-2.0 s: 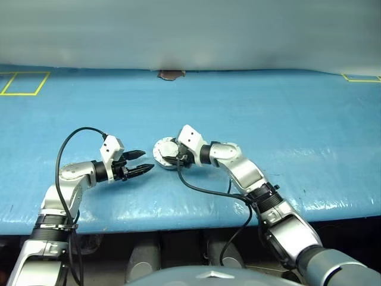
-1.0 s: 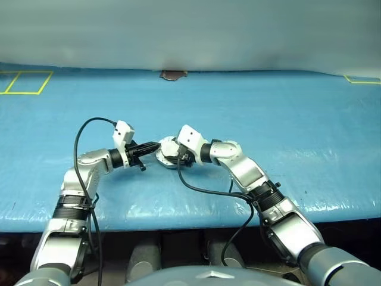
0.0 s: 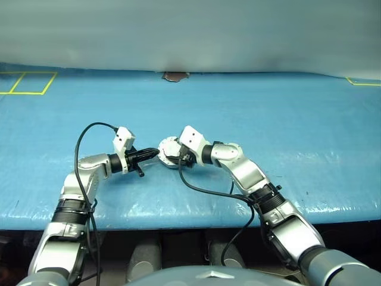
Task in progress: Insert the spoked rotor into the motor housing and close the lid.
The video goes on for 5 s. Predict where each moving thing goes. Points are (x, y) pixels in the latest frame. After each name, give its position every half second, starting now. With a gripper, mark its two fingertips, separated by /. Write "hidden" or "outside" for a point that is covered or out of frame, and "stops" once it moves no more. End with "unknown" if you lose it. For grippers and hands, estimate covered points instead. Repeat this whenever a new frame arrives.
left gripper: (160, 151)/(155, 154) (165, 150)/(160, 153) (165, 148)/(160, 152) (166, 148)/(161, 152) (164, 148)/(159, 152) (163, 148)/(158, 152) (161, 147)/(156, 151) (159, 146)/(155, 151) (158, 146)/(154, 151) (157, 145)/(153, 150) (159, 140)/(154, 146)
right gripper: (166, 157)/(174, 140) (167, 157)/(177, 140) (176, 157)/(187, 136) (188, 149)/(191, 152) (186, 156)/(199, 155) (186, 148)/(190, 155) (180, 148)/(185, 155) (180, 150)/(184, 156) (179, 149)/(183, 156) (177, 149)/(182, 155) (183, 147)/(187, 154)

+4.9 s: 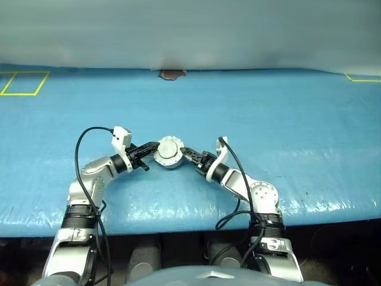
round silver lid: (168, 150) (184, 141) (178, 119) (172, 119) (169, 121) (163, 125) (162, 127) (163, 129) (133, 126) (123, 125) (121, 125)
silver motor housing: (169, 153) (184, 144) (179, 122) (173, 122) (170, 125) (163, 128) (163, 129) (164, 131) (133, 128) (124, 127) (122, 128)
left gripper: (160, 143)/(155, 148) (153, 130)/(148, 137) (156, 126)/(151, 136) (155, 122)/(154, 134) (157, 120)/(157, 134) (163, 119)/(160, 133) (165, 120)/(161, 132) (166, 123)/(162, 133) (134, 119)/(134, 130) (120, 109)/(114, 120) (112, 98)/(98, 108)
right gripper: (180, 148)/(184, 155) (196, 140)/(198, 148) (193, 119)/(195, 129) (186, 118)/(189, 129) (183, 121)/(186, 131) (178, 124)/(181, 135) (177, 125)/(180, 136) (182, 118)/(186, 129) (197, 119)/(200, 129) (201, 120)/(208, 127) (202, 121)/(214, 124)

